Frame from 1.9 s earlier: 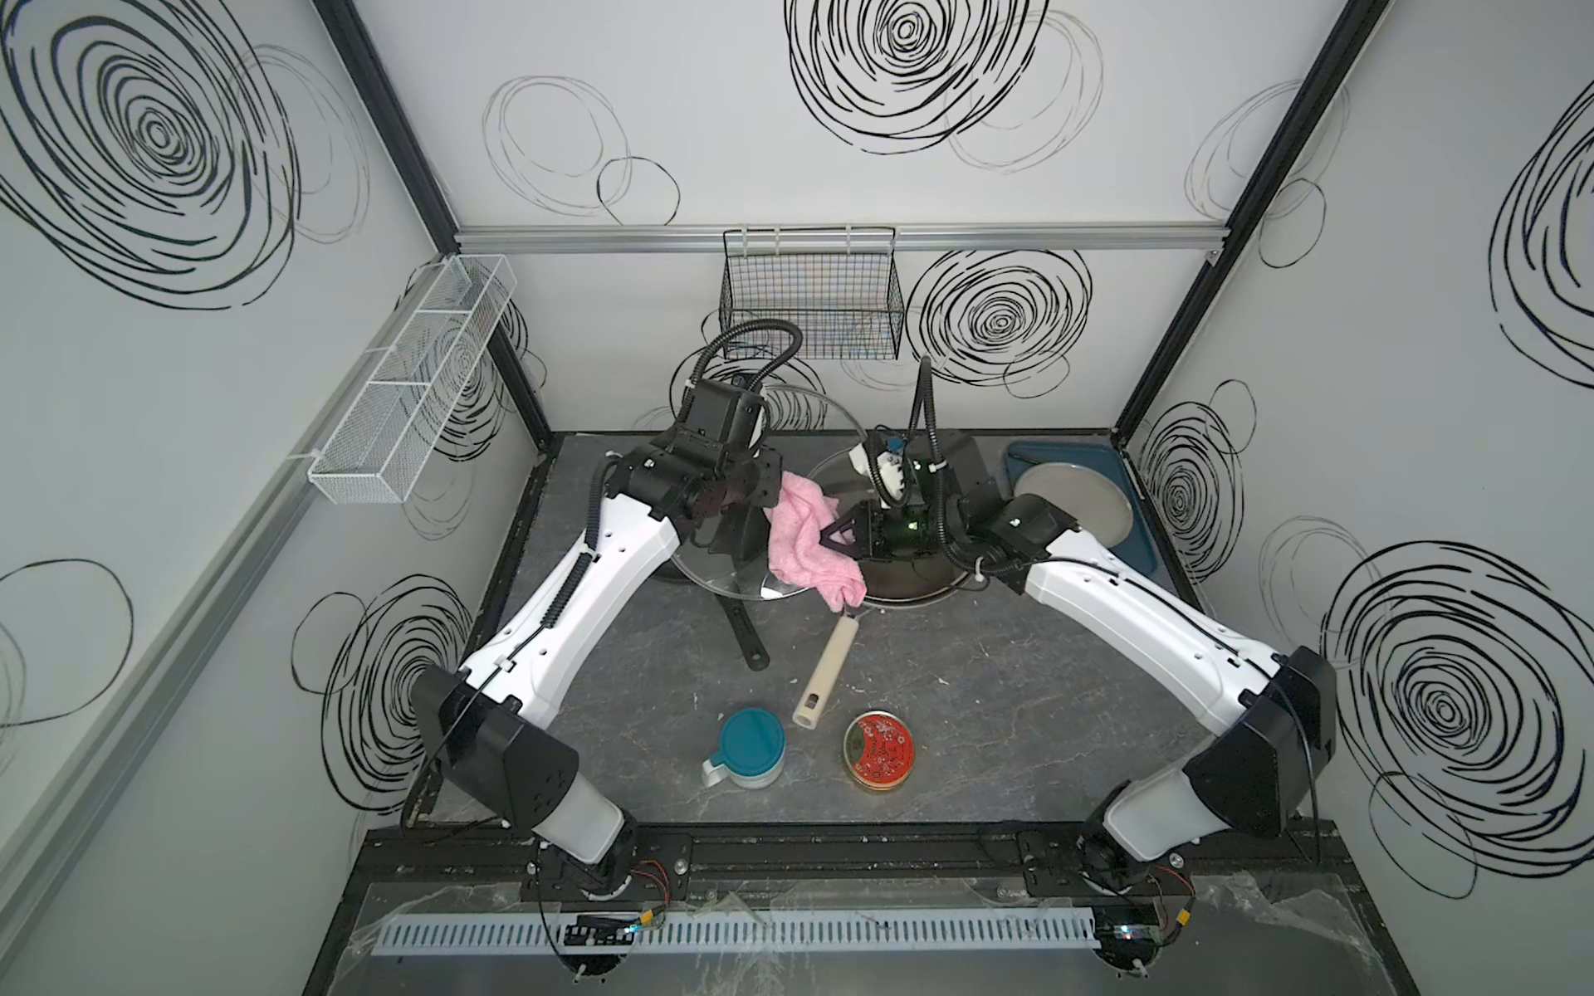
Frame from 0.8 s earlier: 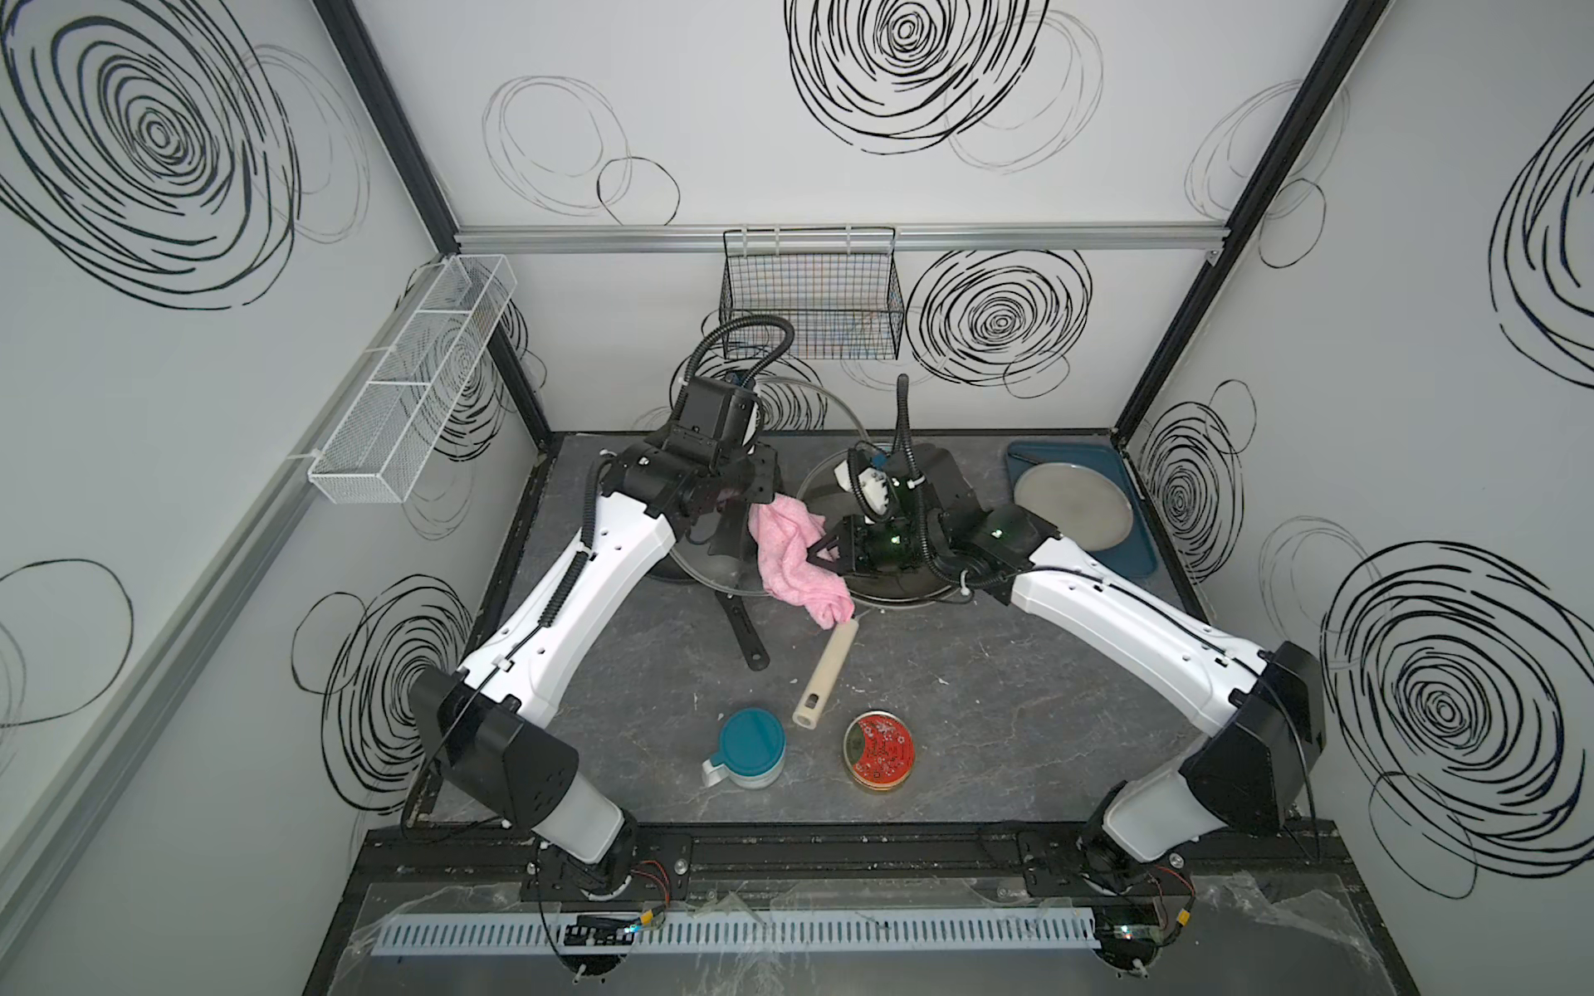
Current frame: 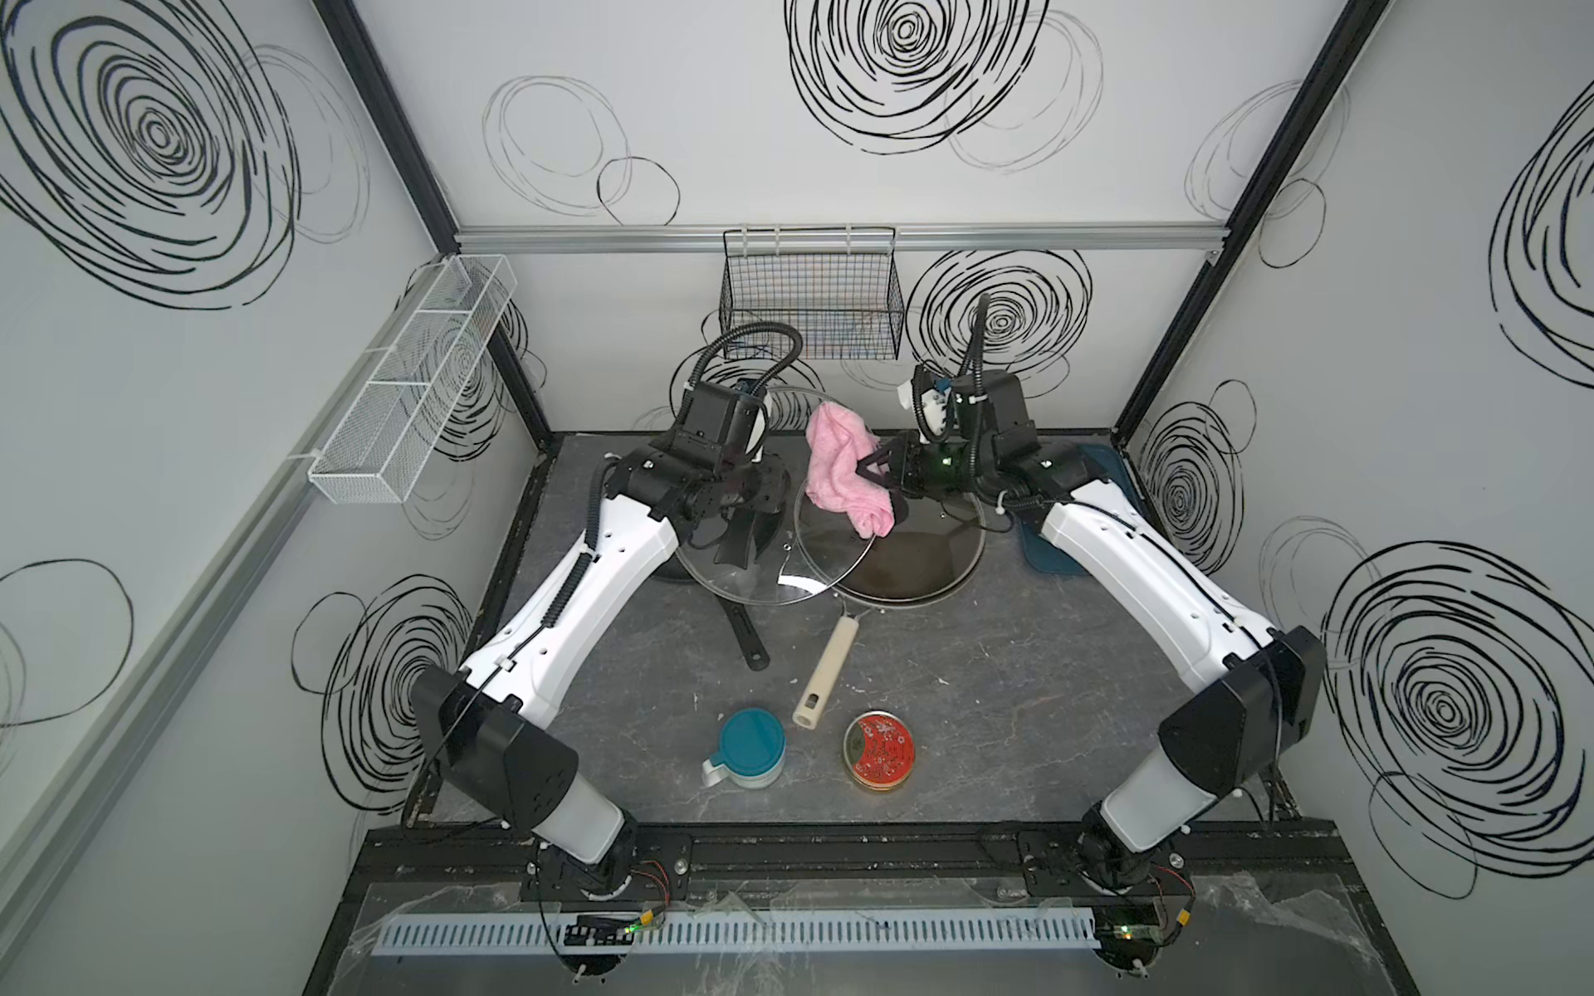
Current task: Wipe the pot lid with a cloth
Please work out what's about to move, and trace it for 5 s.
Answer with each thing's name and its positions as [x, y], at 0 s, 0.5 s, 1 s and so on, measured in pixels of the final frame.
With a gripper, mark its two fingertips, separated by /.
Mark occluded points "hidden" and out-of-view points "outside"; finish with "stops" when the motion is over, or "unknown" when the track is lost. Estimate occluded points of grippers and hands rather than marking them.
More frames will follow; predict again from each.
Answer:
pink cloth: [844, 468] [822, 440] [815, 434] [812, 433] [827, 452] [847, 483] [816, 528] [787, 561] [766, 568] [772, 554] [809, 526]
clear glass pot lid: [775, 496] [786, 507] [793, 519] [794, 520] [787, 508] [775, 491] [779, 483] [782, 477] [782, 476] [778, 475] [767, 473]
right gripper: [854, 463]/[857, 473] [832, 430]/[835, 440] [823, 426]/[825, 436] [818, 426]/[820, 436] [834, 444]/[837, 454] [859, 476]/[862, 486] [828, 518]/[831, 528] [796, 548]/[799, 558] [771, 553]/[774, 563] [778, 541]/[781, 551] [819, 518]/[821, 528]

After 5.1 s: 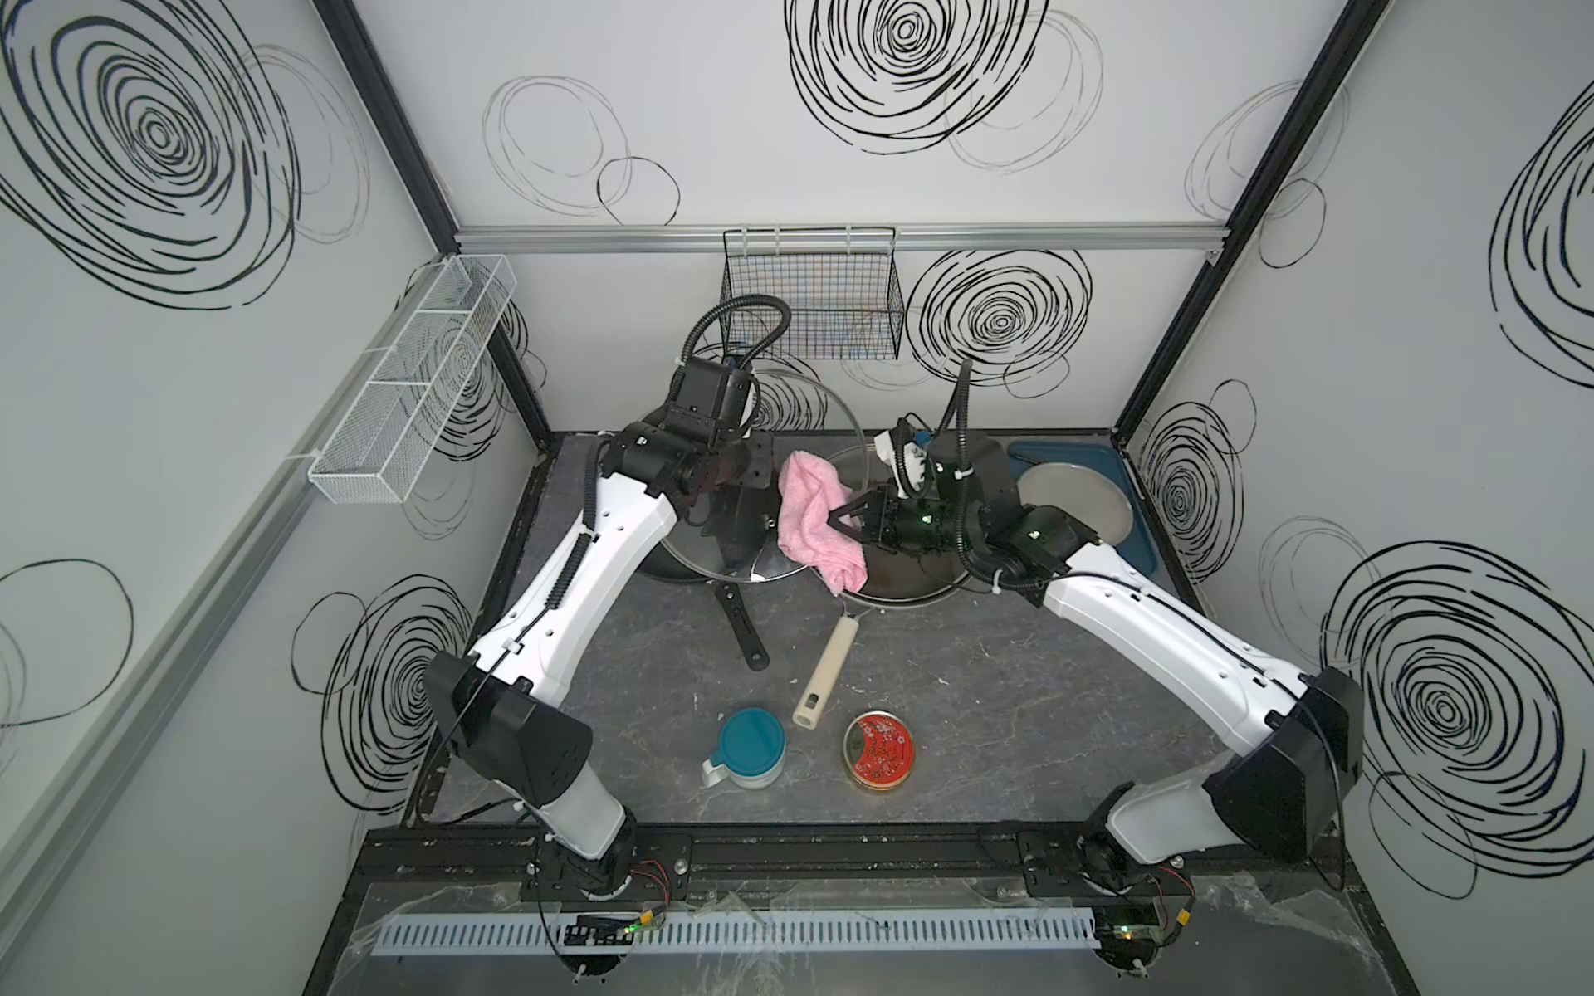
pink cloth: [817, 520] [933, 545] [962, 607] [966, 654] [966, 664] [966, 674] stops
clear glass pot lid: [765, 473] [731, 475] [713, 488] [703, 498] stops
left gripper: [750, 481]/[770, 476] [716, 481]/[736, 476] [701, 485]/[721, 481] stops
right gripper: [827, 513]/[829, 523] [941, 542]/[943, 552] [970, 603]/[971, 613] [971, 646]/[971, 656] [963, 650]/[966, 660] [956, 653]/[960, 663] [951, 655]/[956, 665] stops

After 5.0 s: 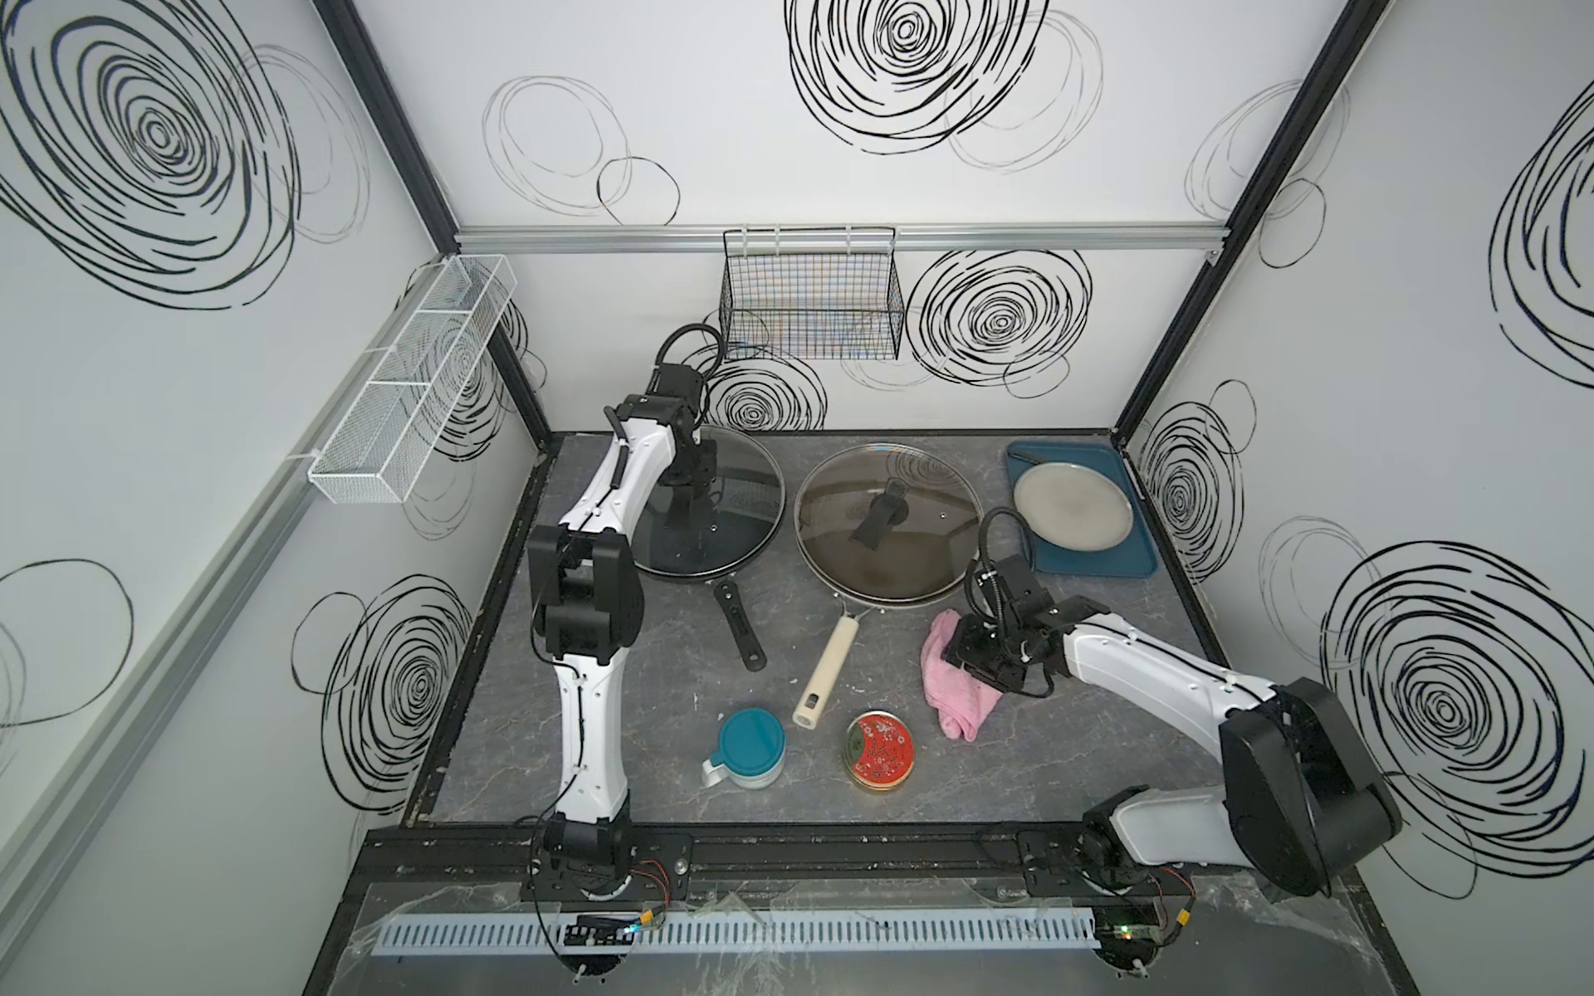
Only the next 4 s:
left gripper: [692, 486]/[712, 486] [692, 486]/[712, 486] [692, 486]/[712, 486] [686, 480]/[712, 480] [666, 456]/[694, 456] [661, 505]/[691, 508] [638, 567]/[668, 569] [619, 572]/[651, 574] [613, 570]/[645, 573]
right gripper: [941, 650]/[947, 660] [941, 647]/[947, 657] [941, 647]/[947, 657] [941, 647]/[947, 657] [956, 611]/[966, 629] [1029, 579]/[1041, 599] [1032, 596]/[1048, 615] stops

